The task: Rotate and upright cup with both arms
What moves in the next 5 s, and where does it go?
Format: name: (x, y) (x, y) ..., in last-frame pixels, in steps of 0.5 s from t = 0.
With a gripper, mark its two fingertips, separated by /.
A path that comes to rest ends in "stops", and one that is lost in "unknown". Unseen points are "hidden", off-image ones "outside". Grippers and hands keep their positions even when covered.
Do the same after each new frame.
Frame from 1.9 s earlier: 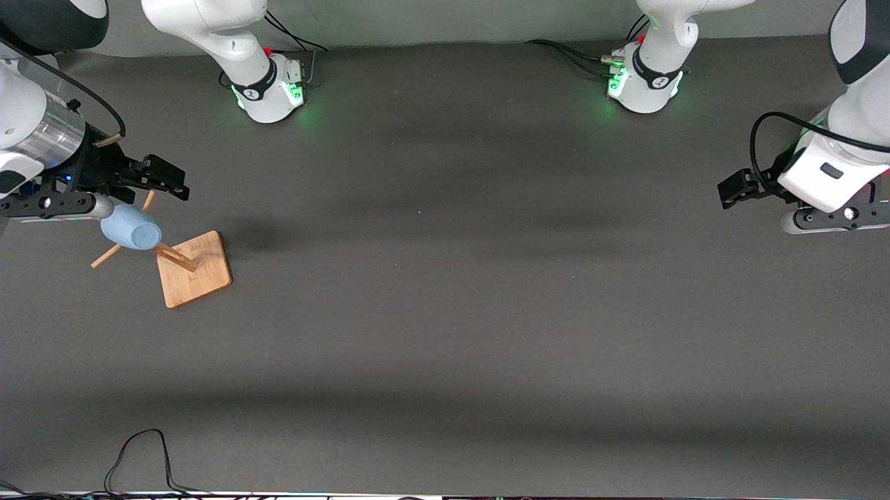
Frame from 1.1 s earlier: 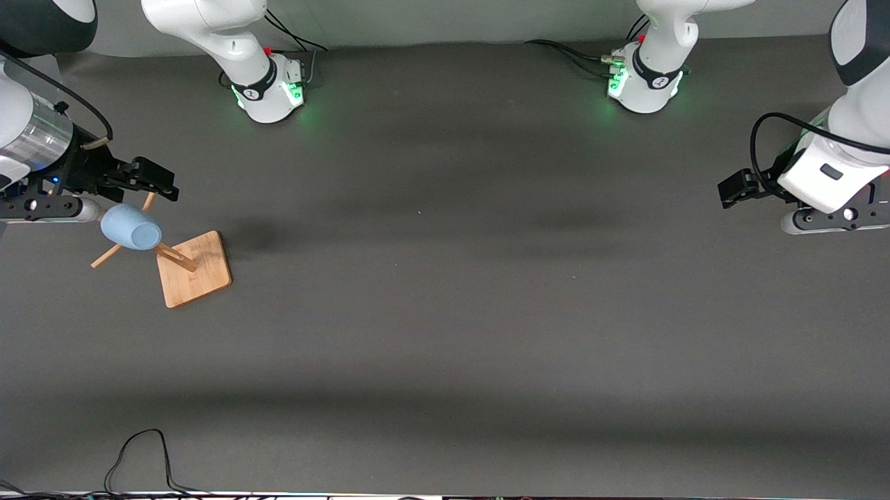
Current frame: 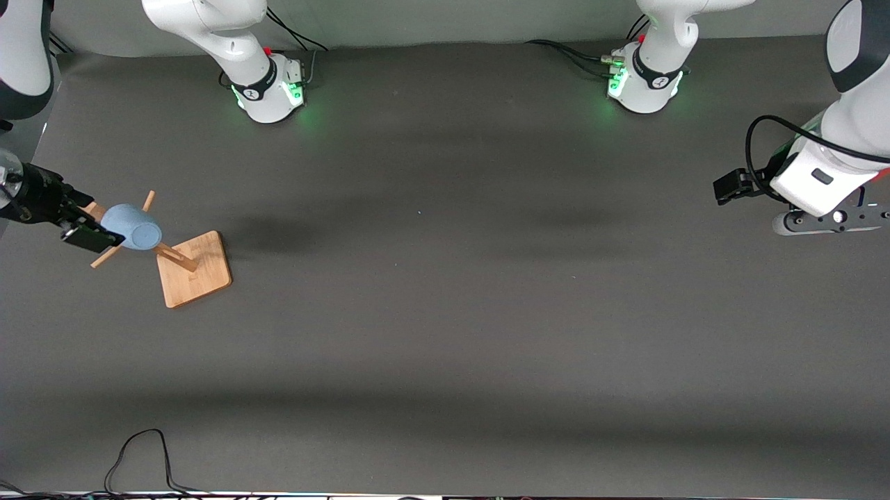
light blue cup: (131, 228) (131, 228) (131, 228) (131, 228) (131, 228) (131, 228) (135, 229) (138, 229) (135, 229) (140, 231) (217, 244)
robot's right gripper: (91, 204)/(120, 240) (89, 224)/(122, 257) (87, 231)/(139, 233) (93, 229)/(139, 209) (98, 243)/(135, 212) (113, 242)/(147, 209) (133, 250)/(162, 214) (144, 248)/(165, 220) (137, 247)/(159, 219) (142, 250)/(166, 221) (191, 248)/(217, 219)

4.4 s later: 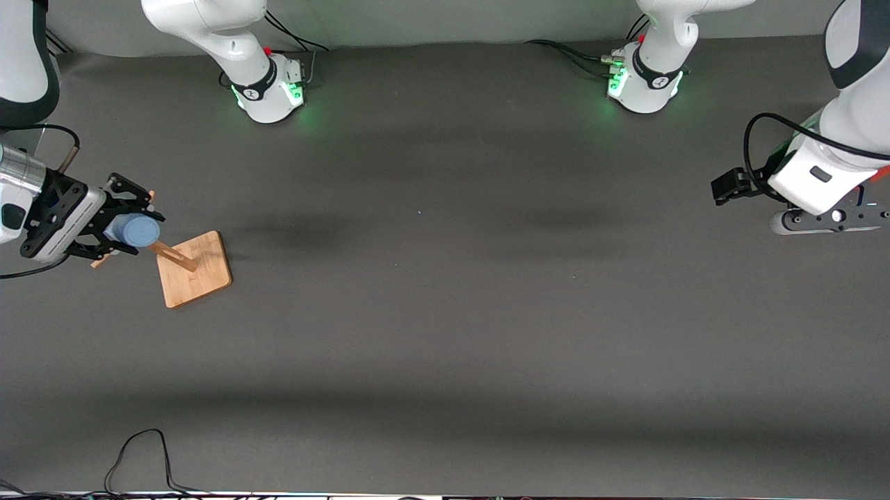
light blue cup: (131, 229) (208, 242) (285, 255) (370, 259) (455, 253) (493, 252) (508, 257) (517, 263) stops
robot's left gripper: (719, 200)/(776, 196) (716, 204)/(773, 201) (716, 204)/(773, 201) (716, 204)/(773, 201) (715, 204)/(772, 201) (715, 204)/(772, 200) (715, 204)/(772, 200) (692, 205)/(743, 198) (620, 237)/(654, 214) (556, 257)/(578, 233) (538, 255)/(556, 236)
robot's right gripper: (139, 250)/(162, 220) (182, 248)/(208, 219) (285, 272)/(305, 246) (372, 288)/(397, 275) (450, 269)/(477, 268) (482, 264)/(505, 270) (490, 268)/(510, 279) (489, 266)/(515, 282) (423, 258)/(458, 269) (279, 253)/(323, 250) (165, 230)/(217, 221)

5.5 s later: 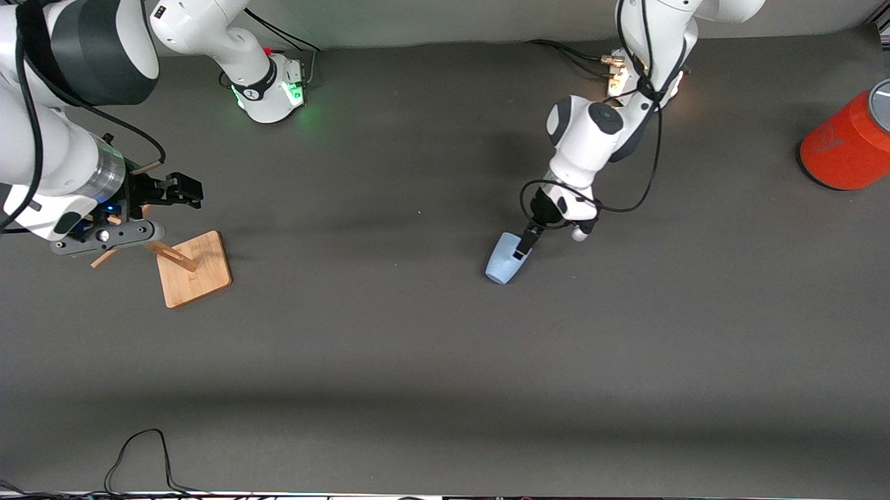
light blue cup: (508, 258) (509, 258) (504, 249) (501, 243) hidden hidden hidden hidden (474, 240) stops
robot's left gripper: (516, 257)/(529, 235) (503, 263)/(513, 243) (497, 262)/(500, 257) (487, 239)/(488, 237) (490, 229)/(491, 228) (468, 251)/(469, 250) (461, 260)/(475, 242) (458, 272)/(483, 244) (524, 284)/(566, 264) (637, 274)/(690, 271) (734, 199)/(795, 201)
robot's right gripper: (143, 213)/(196, 203) (127, 211)/(179, 201) (121, 187)/(173, 176) (114, 186)/(164, 175) (118, 189)/(168, 178) (119, 190)/(169, 180) (120, 192)/(170, 181) (113, 193)/(162, 184) (120, 197)/(171, 186) (119, 216)/(172, 204) (116, 216)/(168, 204)

